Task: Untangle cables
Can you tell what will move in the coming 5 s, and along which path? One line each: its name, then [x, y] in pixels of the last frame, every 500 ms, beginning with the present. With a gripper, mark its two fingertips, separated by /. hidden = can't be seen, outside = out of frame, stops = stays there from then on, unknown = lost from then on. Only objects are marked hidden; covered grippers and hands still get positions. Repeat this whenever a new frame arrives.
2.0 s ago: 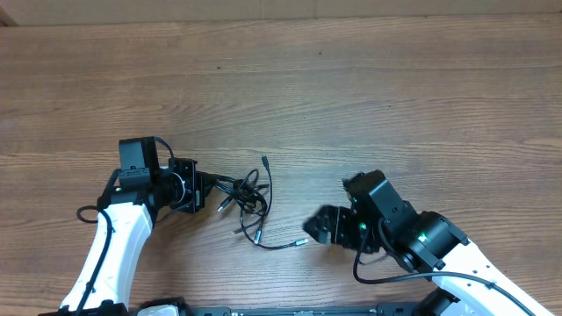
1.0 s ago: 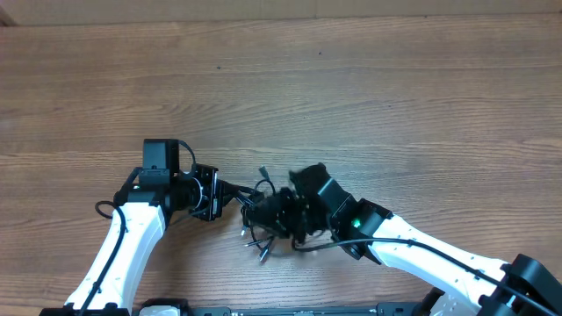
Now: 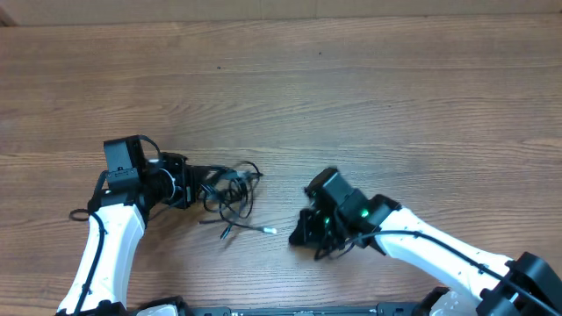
tangled black cables: [230, 193] [236, 192] [242, 190] [248, 190] [246, 192] [247, 210] [257, 234] [256, 230] [248, 228] stops
robot's left gripper: [209, 170]/[209, 170] [228, 164]/[228, 163] [251, 152]/[251, 152] [259, 163]/[259, 163] [251, 159]/[251, 159] [232, 185]/[232, 185] [231, 223]/[231, 223] [225, 222]/[225, 222] [213, 208]/[213, 208] [219, 207]/[219, 207] [221, 207]/[221, 207]
robot's right gripper: [292, 240]/[293, 240] [264, 227]/[277, 232] [266, 214]/[284, 227] [271, 203]/[286, 212] [274, 224]/[274, 224] [294, 230]/[312, 234] [268, 221]/[290, 233] [263, 211]/[283, 236] [249, 214]/[267, 241] [248, 218]/[260, 243] [243, 218]/[249, 233]

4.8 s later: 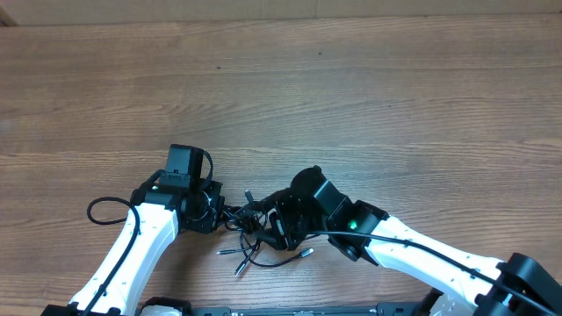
tangled black cables: [251, 230] [251, 231] [251, 229] [252, 207] [253, 177] [250, 170] [250, 168] [252, 169] [256, 199] [249, 219] [241, 223]
robot's left gripper: [220, 207]/[221, 207] [223, 208]/[223, 207] [228, 209]/[228, 208] [209, 201]/[209, 200] [247, 128]/[247, 128] [238, 129]/[238, 129] [247, 139]/[247, 139] [245, 128]/[245, 128] [237, 162]/[237, 161] [221, 221]/[221, 221] [208, 232]/[208, 232]
robot's right gripper: [246, 211]/[253, 231] [244, 225]/[246, 231] [245, 227]/[245, 227] [245, 239]/[245, 239] [301, 236]/[301, 236] [360, 221]/[360, 221] [302, 195]/[305, 196] [296, 186]/[296, 186] [289, 205]/[296, 207] [267, 227]/[277, 232] [257, 231]/[266, 233]

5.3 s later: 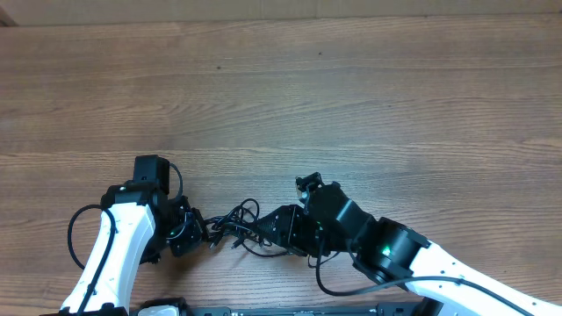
tangled black cables: [240, 226] [238, 227] [237, 227] [237, 228] [237, 230] [236, 229] [235, 225] [228, 221] [221, 218] [229, 199] [241, 177]
robot's left gripper: [207, 235]/[207, 235] [207, 239]/[207, 239] [207, 239]/[207, 239] [207, 239]/[207, 239] [209, 238]/[209, 237] [210, 236]/[210, 236] [207, 234]/[207, 234] [201, 233]/[201, 232] [183, 236]/[183, 235] [186, 215]/[186, 215] [239, 137]/[244, 133]
robot's right gripper: [256, 228]/[267, 233] [247, 225]/[257, 230] [234, 227]/[245, 231] [215, 225]/[226, 229] [219, 217]/[229, 223] [213, 214]/[222, 221] [205, 210]/[208, 212] [218, 195]/[218, 195] [242, 183]/[242, 183] [304, 147]/[304, 147] [307, 178]/[314, 186]

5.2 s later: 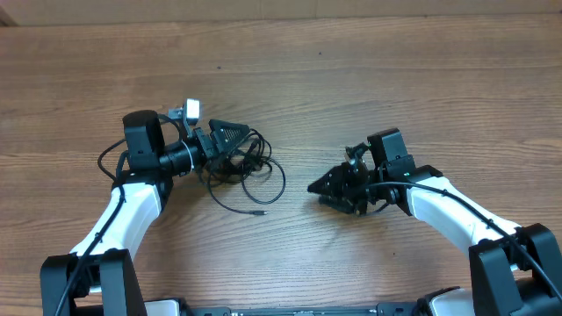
tangled black cables: [246, 169] [247, 169] [249, 139] [253, 136] [258, 139] [264, 141] [263, 147] [283, 160] [292, 164] [261, 179] [208, 175]
robot's left gripper: [234, 147]/[247, 131] [228, 173]/[237, 164] [236, 130]/[246, 124] [203, 186]/[237, 163] [250, 133]/[275, 116] [276, 127]/[276, 127] [269, 156]/[269, 156] [275, 185]/[275, 185] [288, 191]/[289, 191] [220, 157]/[220, 157] [221, 133]/[221, 133]
robot's right gripper: [311, 192]/[320, 200] [326, 201]/[337, 209] [333, 211]/[342, 217] [341, 201]/[352, 206] [345, 202]/[361, 209] [349, 205]/[370, 214] [337, 215]/[355, 220] [307, 193]/[316, 191] [297, 188]/[298, 188] [329, 205]/[329, 205] [356, 213]/[365, 213]

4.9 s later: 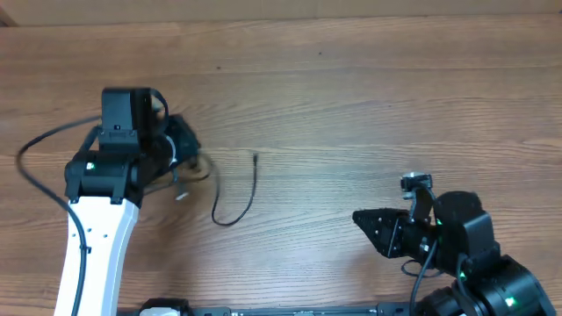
tangled black cables: [198, 177] [252, 166] [284, 159] [291, 165] [279, 175] [252, 183] [252, 183] [252, 183] [256, 185] [263, 188] [271, 192]
robot's left gripper: [193, 137]/[194, 137] [265, 151]/[265, 151] [269, 156]/[269, 156] [292, 175]/[292, 175] [240, 148]/[243, 147] [229, 155]/[249, 145] [215, 182]/[246, 149] [236, 184]/[247, 168] [225, 175]/[232, 165] [228, 171]/[228, 171] [238, 175]/[238, 175]
robot's right gripper: [357, 217]/[361, 216] [348, 188]/[363, 188] [317, 173]/[329, 170] [304, 166]/[305, 166] [320, 196]/[320, 196] [320, 213]/[325, 208] [323, 202]/[331, 199] [329, 205]/[337, 203] [318, 205]/[333, 203] [286, 205]/[304, 219] [266, 187]/[276, 205]

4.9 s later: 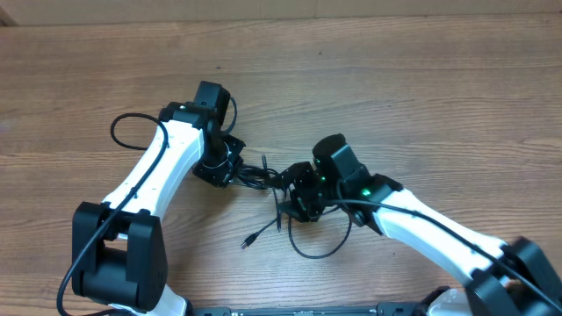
tangled black cables: [270, 191] [272, 192] [278, 194] [275, 171] [284, 149] [289, 178] [292, 219] [292, 219] [292, 219] [296, 219] [300, 218]
robot's left gripper: [237, 175]/[237, 174] [238, 176]/[238, 176] [243, 175]/[243, 174] [249, 122]/[249, 121] [211, 70]/[211, 70] [226, 70]/[225, 67] [273, 85]/[272, 77] [260, 152]/[280, 135] [249, 198]/[283, 184] [249, 211]/[279, 197] [267, 216]/[267, 215]
robot's right gripper: [267, 186]/[278, 204] [265, 181]/[272, 197] [268, 193]/[269, 193] [299, 218]/[299, 218] [332, 212]/[332, 212] [336, 209]/[336, 209] [329, 218]/[350, 224] [321, 206]/[344, 211] [324, 206]/[347, 210] [325, 208]/[348, 212] [319, 207]/[343, 212]

